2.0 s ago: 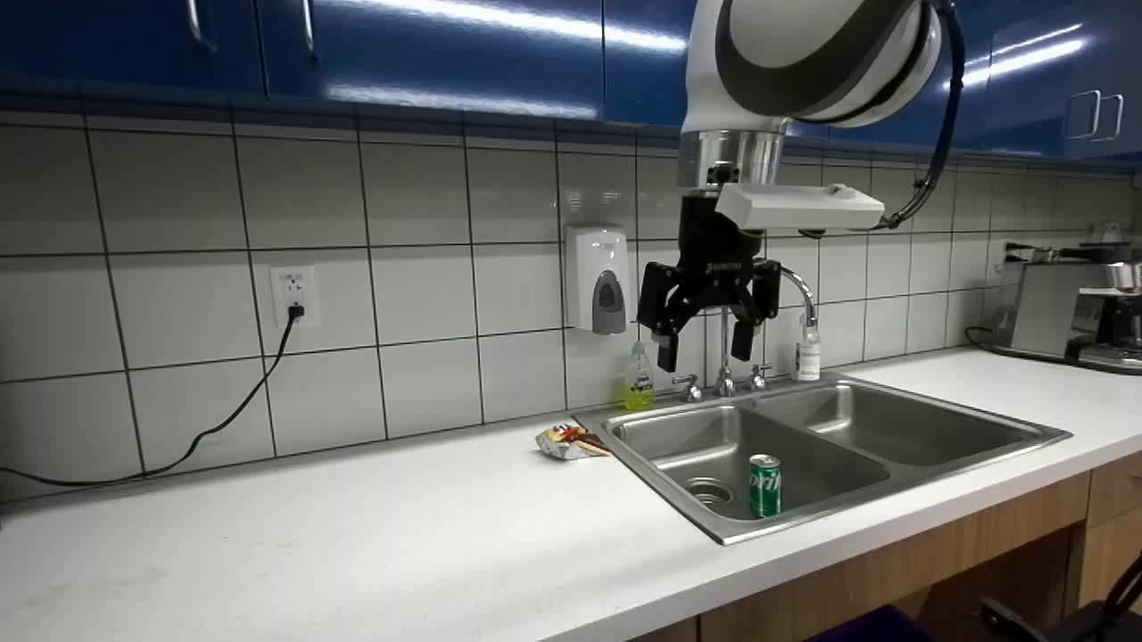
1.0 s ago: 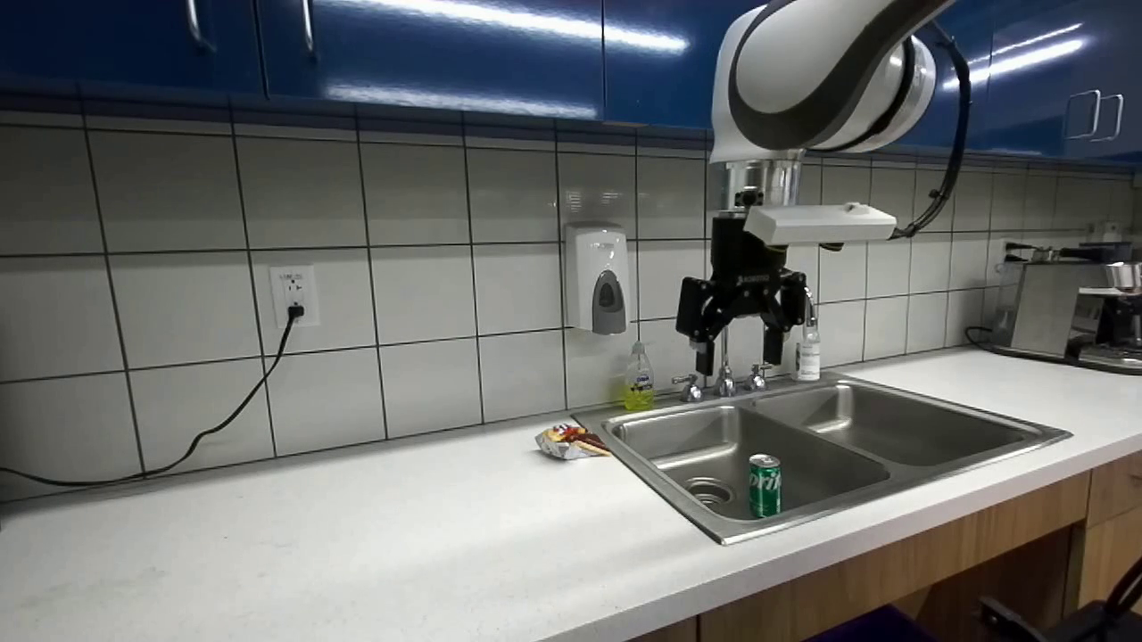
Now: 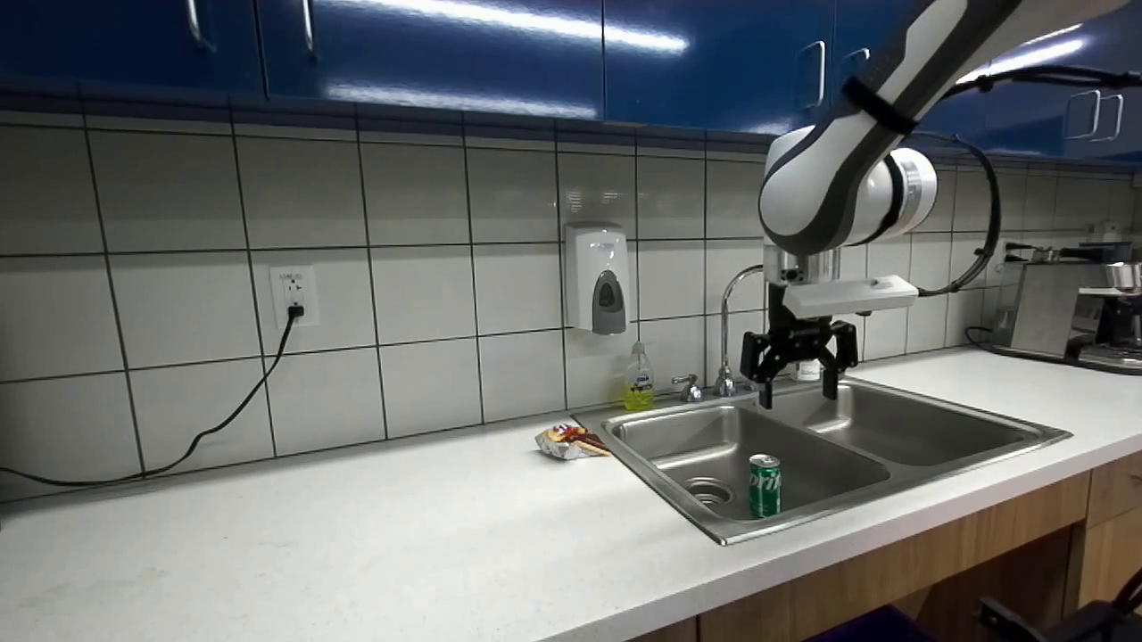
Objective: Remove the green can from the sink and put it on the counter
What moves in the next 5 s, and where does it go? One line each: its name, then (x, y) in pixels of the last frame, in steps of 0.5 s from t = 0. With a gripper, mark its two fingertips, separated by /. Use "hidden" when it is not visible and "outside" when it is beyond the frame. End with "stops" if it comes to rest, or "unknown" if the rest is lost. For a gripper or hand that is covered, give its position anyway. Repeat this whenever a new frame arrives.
gripper: (825, 396)/(768, 406) (818, 422)/(764, 430) (806, 433)/(756, 440) (785, 442)/(737, 446) (785, 446)/(739, 450) (787, 454)/(741, 457) (792, 456)/(746, 459) stops

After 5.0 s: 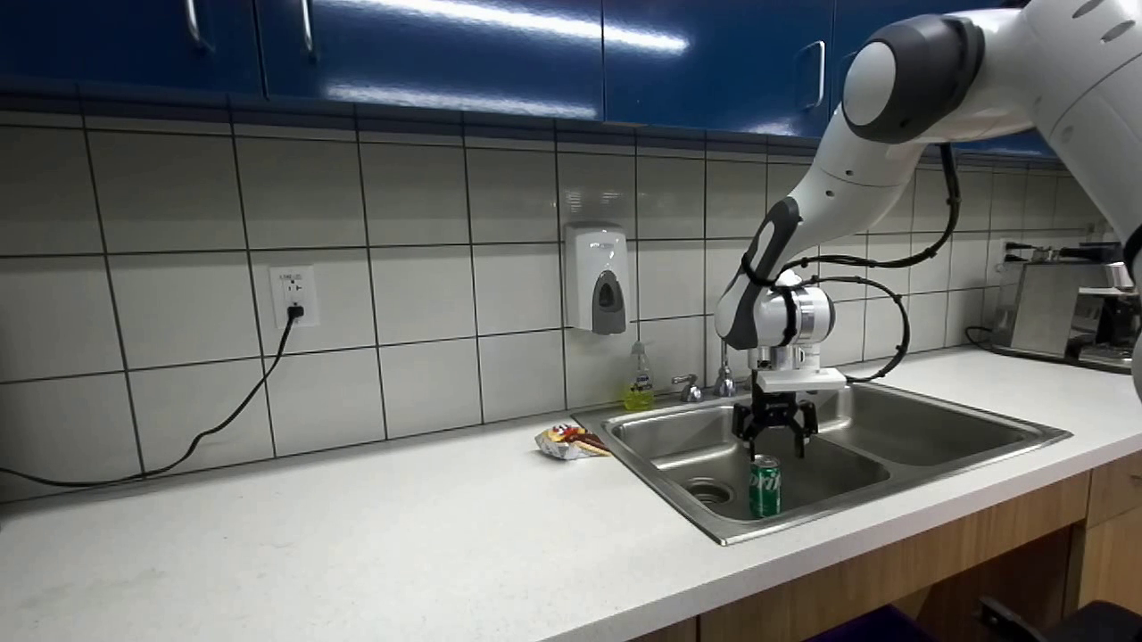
green soda can: (764, 485) (764, 485) (764, 485) (764, 485) (764, 485) (763, 485) (762, 486) (760, 487) (755, 485) (748, 472) (749, 452)
gripper: (797, 456)/(754, 460) (797, 456)/(754, 460) (796, 461)/(753, 465) (793, 469)/(750, 474) (784, 469)/(742, 475) (783, 471)/(741, 476) (778, 476)/(747, 480) (776, 477)/(748, 481) (770, 477)/(743, 481) (763, 461)/(736, 467) (764, 442)/(738, 448)

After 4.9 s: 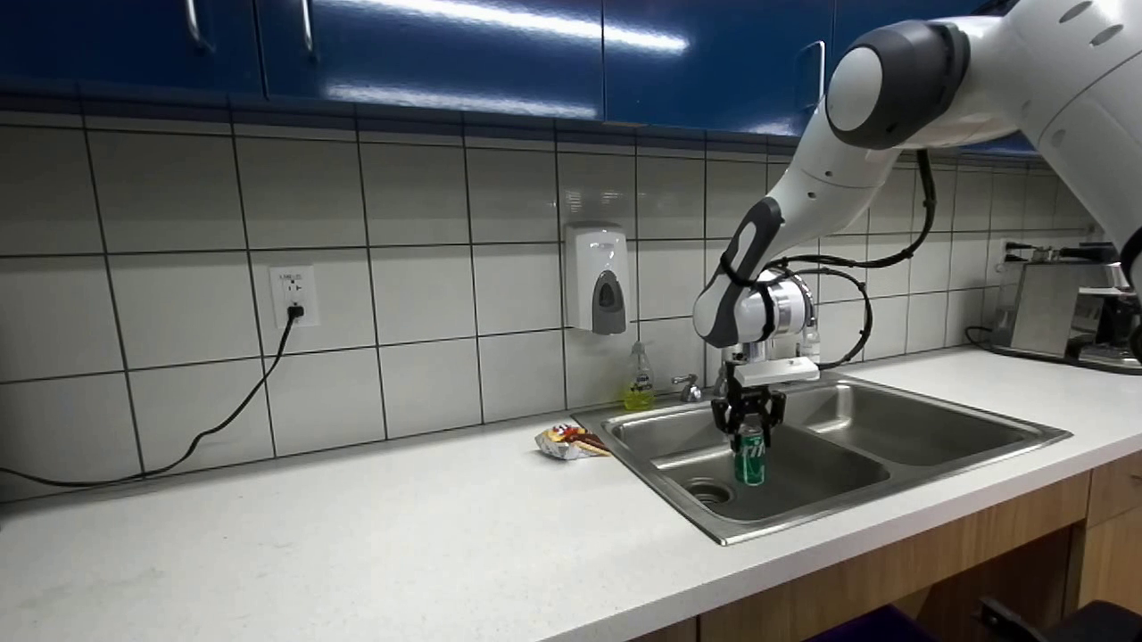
green soda can: (749, 455) (746, 437) (743, 420) (734, 411) (715, 410) (693, 417) (672, 424) (650, 436) (626, 454) (613, 463) (612, 464)
gripper: (764, 444)/(738, 450) (762, 427)/(736, 433) (759, 409)/(733, 417) (752, 401)/(727, 409) (728, 398)/(704, 408) (700, 399)/(678, 410) (684, 404)/(664, 418) (659, 418)/(644, 434) (633, 434)/(621, 451) (619, 443)/(611, 460) (617, 438)/(608, 458)

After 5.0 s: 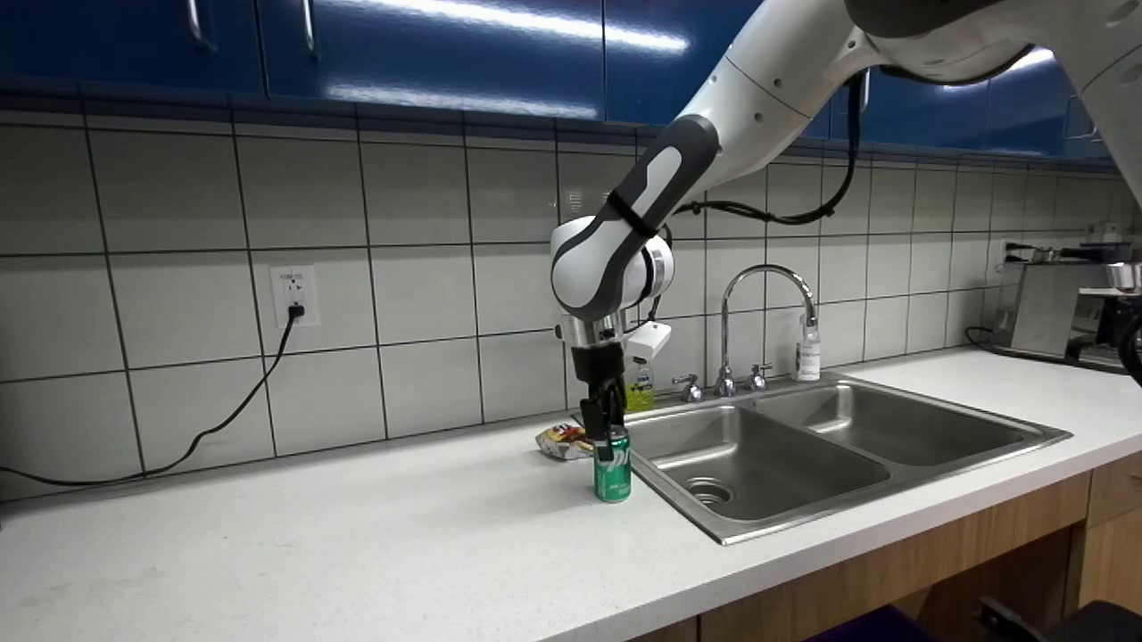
gripper: (617, 438)/(608, 458) (618, 424)/(606, 448) (619, 411)/(607, 434) (629, 402)/(616, 424) (649, 390)/(631, 411) (681, 381)/(651, 397) (720, 380)/(682, 393) (757, 390)/(713, 401) (787, 399)/(738, 409) (812, 401)/(759, 411) (827, 402)/(773, 413)

